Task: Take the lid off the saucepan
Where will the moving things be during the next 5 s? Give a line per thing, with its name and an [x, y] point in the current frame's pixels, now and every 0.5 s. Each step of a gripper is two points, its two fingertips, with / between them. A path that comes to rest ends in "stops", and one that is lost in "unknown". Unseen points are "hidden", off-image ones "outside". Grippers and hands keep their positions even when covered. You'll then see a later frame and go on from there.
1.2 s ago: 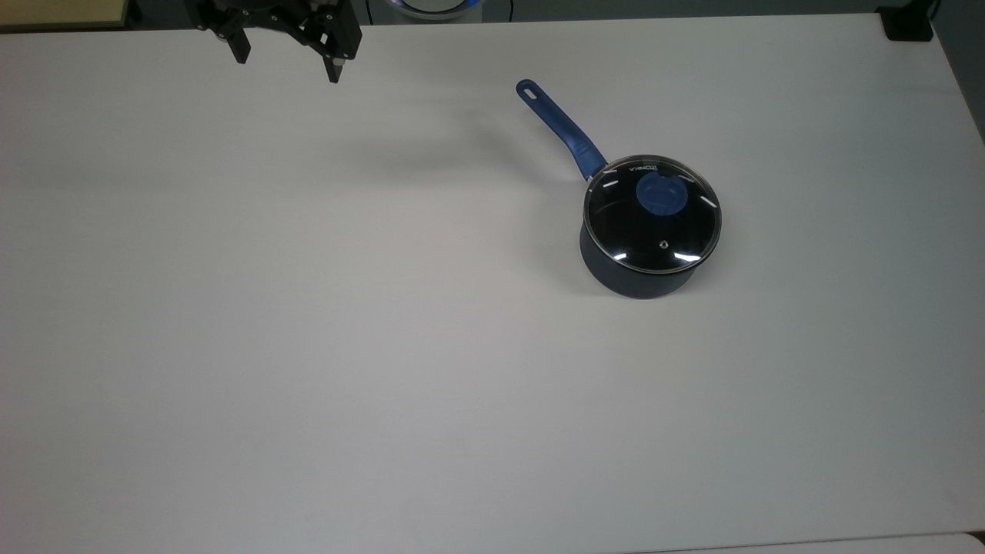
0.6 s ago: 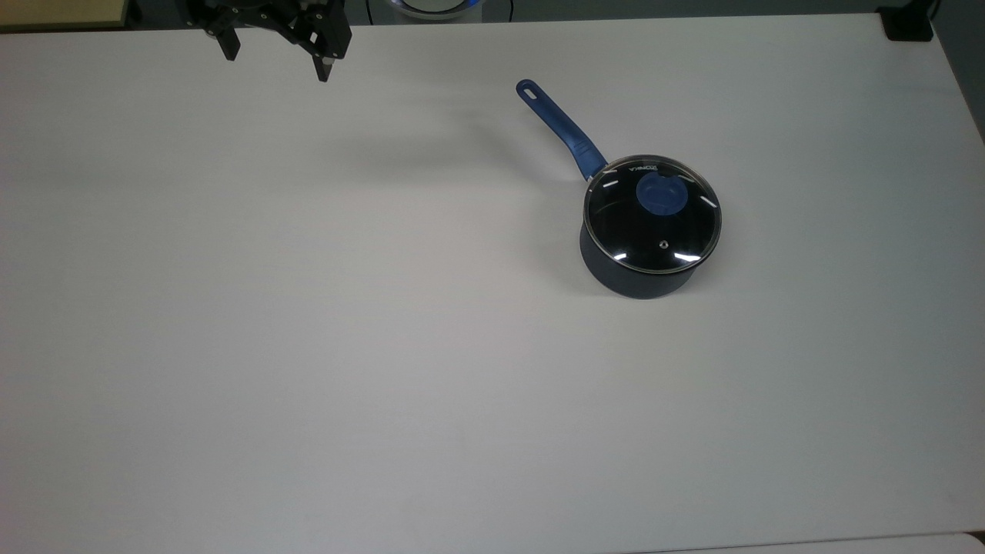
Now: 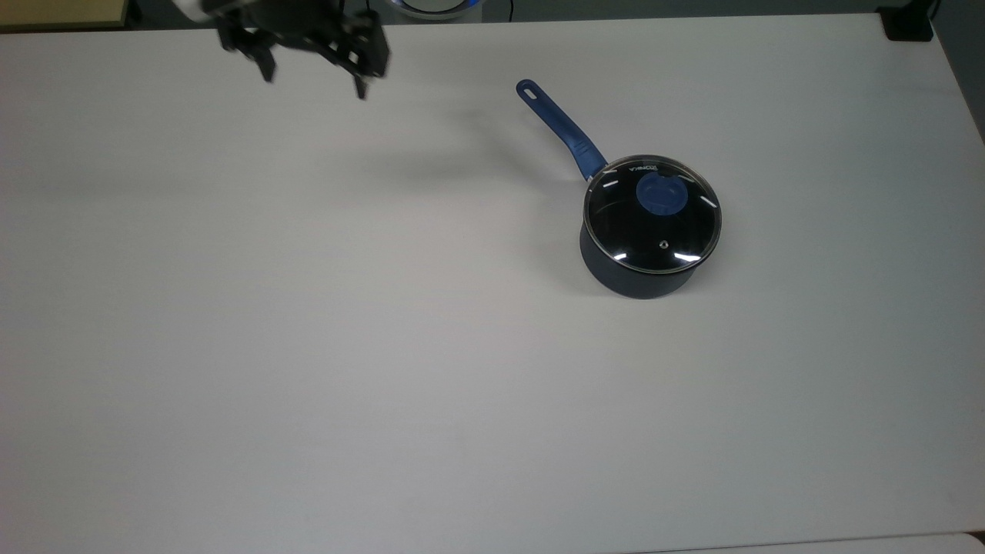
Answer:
glass lid with blue knob: [653, 214] [653, 214] [653, 214] [653, 214] [653, 214] [653, 214] [653, 214] [653, 202] [650, 183] [604, 165] [443, 164]
gripper: [277, 76]/[361, 92] [404, 132]/[487, 134] [561, 144]/[645, 145] [637, 184]/[711, 184] [637, 193]/[706, 194] [635, 200]/[693, 201] [639, 202]/[688, 203] [637, 198]/[687, 199] [635, 164]/[688, 165] [588, 149]/[644, 151] [394, 144]/[453, 148]

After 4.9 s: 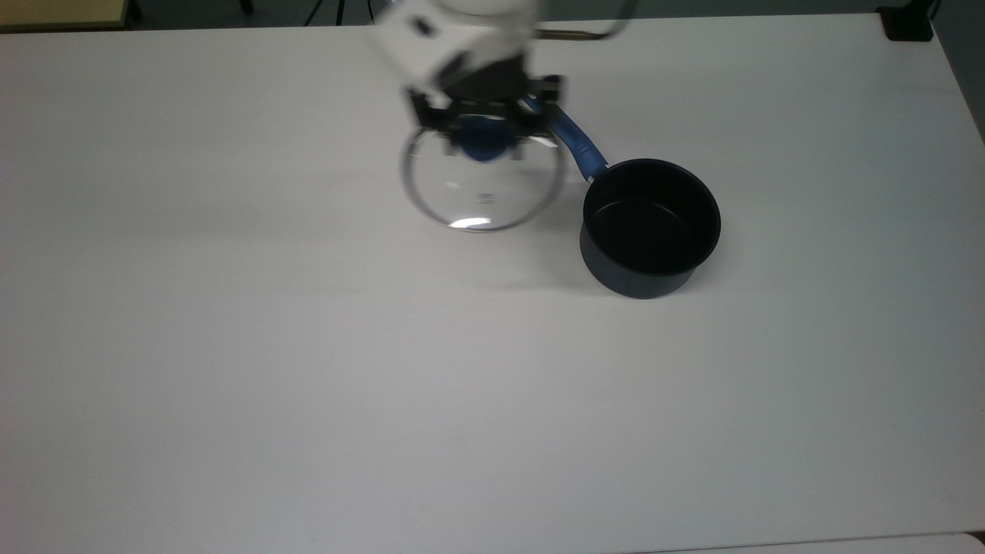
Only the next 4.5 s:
glass lid with blue knob: [483, 166] [333, 160] [340, 205] [364, 245] [371, 265] stops
gripper: [454, 148]/[513, 152] [293, 139]/[351, 144] [312, 191]/[365, 196] [342, 232]/[391, 236] [347, 256]/[394, 259] [345, 256]/[393, 260] [331, 253]/[399, 259] [300, 174]/[377, 183] [270, 70]/[354, 81] [272, 71]/[355, 82]

